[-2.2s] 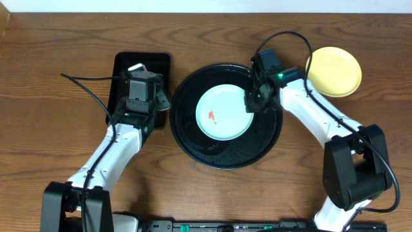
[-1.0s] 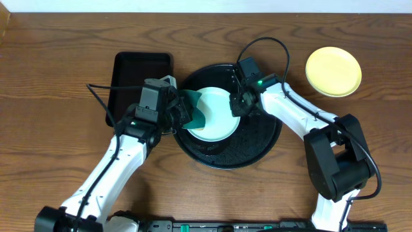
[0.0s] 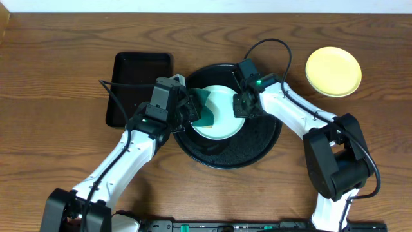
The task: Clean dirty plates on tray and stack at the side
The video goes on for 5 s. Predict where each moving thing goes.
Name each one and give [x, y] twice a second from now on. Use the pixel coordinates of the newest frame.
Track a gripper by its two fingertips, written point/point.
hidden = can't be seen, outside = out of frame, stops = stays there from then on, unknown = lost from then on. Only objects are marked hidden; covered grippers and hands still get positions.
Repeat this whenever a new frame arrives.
green and yellow sponge: [202, 108] [204, 108] [206, 106] [214, 107] [218, 108] [218, 108] [220, 107] [220, 109] [213, 111] [203, 104] [205, 98]
robot's left gripper: [199, 104]/[201, 104] [201, 105]/[203, 104] [205, 101]/[207, 101] [211, 103]/[213, 102] [211, 107]/[219, 103] [209, 110]/[218, 106] [213, 107]/[214, 107] [216, 110]/[217, 109] [207, 113]/[209, 112] [190, 102]/[192, 101] [206, 95]/[207, 94]
robot's right gripper: [246, 111]/[246, 111] [244, 117]/[254, 117] [247, 116]/[249, 116] stops

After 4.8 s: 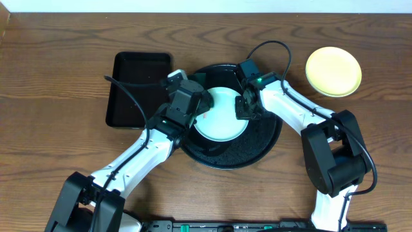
light green plate: [221, 114] [221, 114] [221, 114] [220, 115] [221, 115] [221, 115] [220, 115] [220, 115] [222, 117] [224, 114] [243, 95]
green and yellow sponge: [198, 95] [214, 101] [209, 105] [195, 105] [213, 103] [219, 109] [212, 112] [193, 107] stops
robot's left gripper: [199, 92]/[200, 91] [212, 102]/[213, 101] [207, 106]/[208, 105] [188, 106]/[189, 105] [211, 103]/[212, 103] [215, 110]/[216, 109] [202, 115]/[203, 114] [179, 109]/[180, 108] stops
robot's right gripper: [248, 115]/[248, 115] [248, 115]/[248, 115] [248, 115]/[248, 115] [247, 115]/[247, 115] [247, 115]/[247, 115] [247, 115]/[247, 115] [247, 115]/[247, 115] [247, 116]/[247, 116] [248, 114]/[248, 114] [250, 108]/[250, 108] [270, 85]/[270, 85]

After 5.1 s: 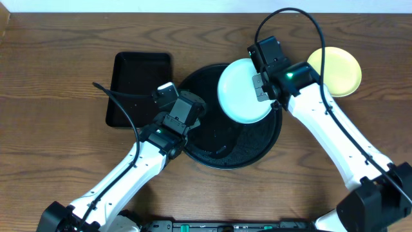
light green plate: [248, 91] [255, 77] [256, 71] [256, 66] [316, 55] [338, 58] [337, 67] [333, 71] stops
green and yellow sponge: [192, 107] [192, 107] [192, 107] [192, 107] [192, 107] [192, 107] [192, 107] [162, 87] [134, 72] [140, 86] [142, 91]
robot's left gripper: [181, 109]/[183, 108] [181, 109]/[183, 108] [181, 109]/[183, 108] [181, 109]/[183, 108] [181, 109]/[182, 108] [181, 109]/[183, 108] [181, 109]/[183, 108] [163, 90]/[165, 89] [131, 75]/[133, 74] [132, 86]/[147, 77] [142, 95]/[159, 84]
robot's right gripper: [276, 81]/[276, 81] [274, 63]/[274, 63] [266, 58]/[266, 58] [271, 56]/[271, 56] [342, 60]/[342, 60] [374, 69]/[374, 69] [351, 68]/[362, 79] [302, 58]/[317, 66] [237, 80]/[256, 78] [230, 88]/[252, 84] [240, 104]/[266, 95]

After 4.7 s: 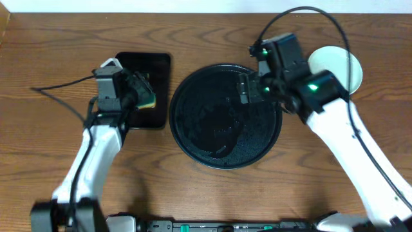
robot's left gripper: [131, 84]/[147, 75] [144, 100]/[161, 88] stops
robot's right gripper: [238, 86]/[262, 81] [231, 117]/[265, 102] [233, 123]/[267, 107] [236, 128]/[270, 112] [234, 126]/[267, 111] [248, 127]/[280, 114] [274, 136]/[307, 126] [280, 138]/[311, 129] [296, 133]/[329, 131] [305, 132]/[342, 131] [306, 132]/[342, 131]

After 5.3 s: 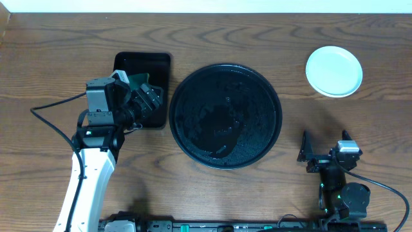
robot's left gripper: [145, 100]/[162, 88] [145, 100]/[162, 88] [143, 109]/[161, 96] [145, 110]/[168, 109] [142, 121]/[166, 127] [133, 131]/[158, 133] [130, 133]/[155, 135] [118, 133]/[145, 132] [112, 133]/[139, 130] stops

